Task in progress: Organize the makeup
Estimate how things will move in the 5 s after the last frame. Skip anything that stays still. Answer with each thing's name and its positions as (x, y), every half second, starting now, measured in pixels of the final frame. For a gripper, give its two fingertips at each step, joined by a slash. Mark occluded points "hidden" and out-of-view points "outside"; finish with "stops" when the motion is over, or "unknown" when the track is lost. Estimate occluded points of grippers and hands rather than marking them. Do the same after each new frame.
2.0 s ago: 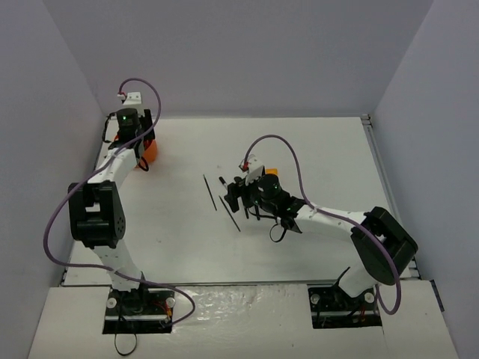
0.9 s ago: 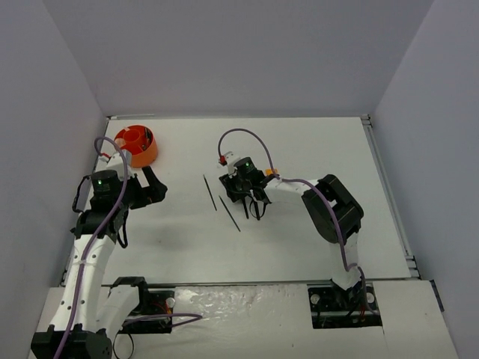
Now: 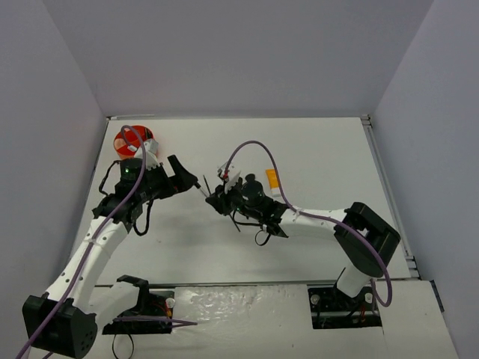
clear tube with black cap: (202, 191) (201, 188) (201, 186) (187, 171) (163, 147) hidden hidden hidden hidden (149, 137) (149, 137)
robot's left gripper: (173, 185)/(196, 178) (183, 179)/(202, 173) (200, 176)/(203, 175) (193, 173)/(196, 173) (160, 126)/(164, 125) (135, 123)/(138, 123) (139, 128)/(143, 128) (140, 132)/(145, 132) (136, 135)/(148, 133) (116, 118)/(140, 112) (123, 150)/(150, 142)
robot's right gripper: (208, 198)/(210, 196) (204, 194)/(206, 192) (204, 194)/(206, 192) (206, 196)/(225, 180) (225, 202)/(245, 188) (230, 200)/(251, 187) (230, 202)/(250, 189) (230, 202)/(250, 189) (231, 202)/(251, 189) (244, 193)/(268, 186) (268, 184)/(293, 182)

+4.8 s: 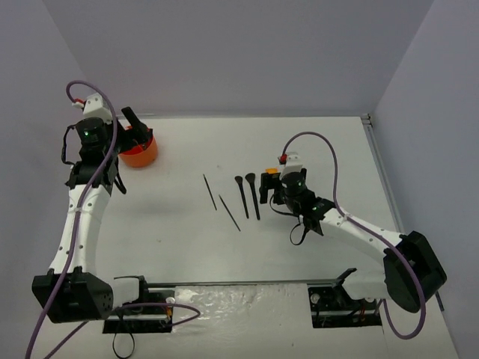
orange tube with white cap: (274, 182) (274, 182) (273, 181) (266, 171) (235, 178) (216, 184) (214, 184) (198, 175) (159, 157) hidden hidden
robot's left gripper: (117, 136)/(145, 127) (137, 185)/(162, 177) (139, 187)/(164, 179) (153, 186)/(176, 179) (188, 169)/(209, 163) (209, 172)/(222, 169) (214, 170)/(216, 170) (206, 168)/(208, 168) (140, 144)/(143, 142) (110, 138)/(113, 135) (109, 138)/(111, 136)
robot's right gripper: (261, 190)/(286, 186) (268, 183)/(289, 182) (273, 191)/(280, 190) (272, 188)/(280, 187) (232, 191)/(238, 186) (219, 197)/(225, 191) (218, 196)/(223, 190) (215, 202)/(233, 185) (236, 190)/(259, 178) (241, 189)/(265, 180) (242, 191)/(265, 183)

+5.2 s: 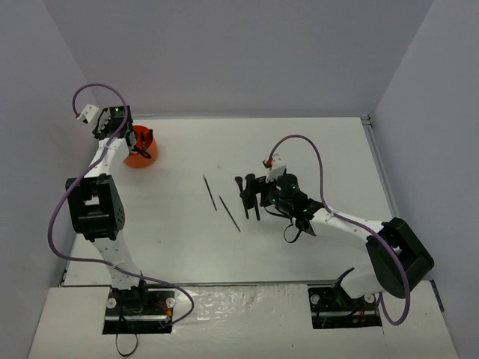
large black powder brush: (254, 194) (254, 194) (254, 194) (254, 194) (253, 189) (246, 182) (222, 176) (213, 177) (169, 148) (137, 128) (119, 118)
robot's left gripper: (112, 141)/(114, 138) (102, 148)/(115, 130) (90, 134)/(115, 114) (139, 198)/(165, 190) (147, 205)/(172, 197) (175, 190)/(196, 183) (207, 171)/(227, 170) (223, 166)/(226, 166) (170, 132)/(174, 132) (111, 104)/(114, 102) (113, 112)/(119, 109)
robot's right gripper: (241, 194)/(263, 185) (241, 194)/(263, 186) (249, 193)/(267, 189) (255, 203)/(262, 201) (256, 203)/(259, 202) (247, 191)/(250, 190) (226, 191)/(228, 189) (220, 194)/(225, 189) (226, 193)/(246, 179) (233, 198)/(254, 185) (233, 201)/(253, 188)

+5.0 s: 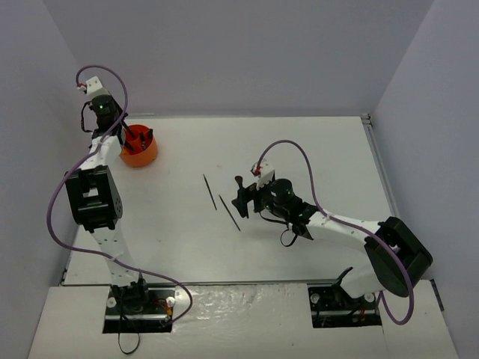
large black powder brush: (119, 118) (123, 129) stops
medium black makeup brush: (242, 197) (242, 197) (242, 197) (243, 196) (245, 195) (225, 182) (224, 184) (220, 176) (175, 141) (119, 118) (119, 121)
robot's left gripper: (113, 110)/(116, 108) (103, 119)/(120, 109) (107, 139)/(136, 126) (125, 189)/(153, 181) (149, 191)/(174, 183) (192, 183)/(215, 180) (216, 173)/(229, 171) (229, 172)/(232, 171) (168, 126)/(170, 125) (101, 101)/(103, 100) (110, 111)/(113, 109)
robot's right gripper: (233, 201)/(253, 188) (233, 201)/(253, 188) (237, 201)/(251, 196) (245, 202)/(249, 201) (250, 204)/(252, 204) (230, 192)/(231, 191) (226, 189)/(228, 188) (223, 196)/(234, 186) (233, 193)/(254, 180) (239, 194)/(260, 183) (238, 200)/(258, 189)

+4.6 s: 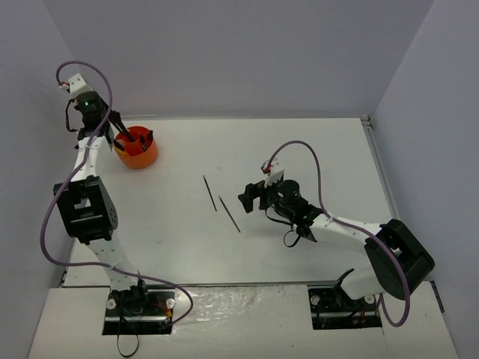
medium black makeup brush: (115, 117) (119, 122) (124, 127) stops
thin black makeup brush: (230, 214) (230, 214) (230, 214) (230, 214) (230, 214) (230, 212) (234, 206) (220, 192) (217, 187) (201, 169) hidden
robot's left gripper: (103, 107)/(106, 106) (109, 113)/(116, 109) (88, 115)/(109, 102) (105, 151)/(133, 137) (132, 190)/(158, 180) (150, 194)/(175, 186) (183, 191)/(206, 186) (204, 187)/(226, 184) (220, 182)/(222, 182) (209, 165)/(211, 165) (131, 120)/(133, 120)
robot's right gripper: (239, 195)/(260, 185) (238, 199)/(258, 188) (228, 201)/(243, 192) (233, 219)/(241, 213) (232, 222)/(237, 218) (234, 217)/(235, 217) (236, 212)/(236, 211) (223, 199)/(224, 199) (220, 198)/(222, 197) (213, 203)/(234, 188) (221, 204)/(243, 189)

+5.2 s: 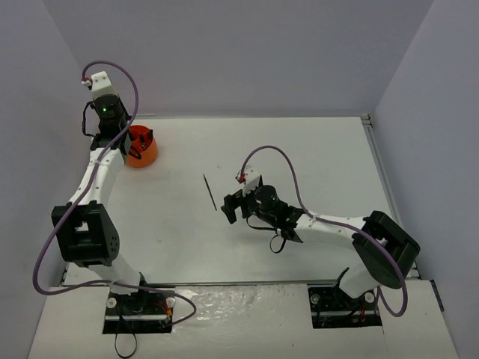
thin black makeup brush: (210, 193) (210, 193) (210, 193) (210, 193) (210, 193) (210, 193) (210, 193) (209, 193) (184, 158) hidden hidden
robot's left gripper: (114, 109)/(116, 108) (120, 111)/(122, 110) (114, 121)/(131, 115) (142, 129)/(171, 121) (186, 181)/(212, 176) (202, 193)/(219, 189) (202, 189)/(212, 186) (206, 187)/(207, 186) (193, 169)/(195, 169) (131, 107)/(133, 107) (122, 110)/(124, 109)
robot's right gripper: (222, 207)/(242, 193) (222, 209)/(242, 195) (221, 209)/(241, 195) (234, 197)/(258, 187) (262, 196)/(288, 192) (265, 195)/(292, 192) (265, 196)/(291, 192) (264, 197)/(291, 193) (264, 196)/(290, 193) (263, 196)/(289, 192) (261, 200)/(287, 196)

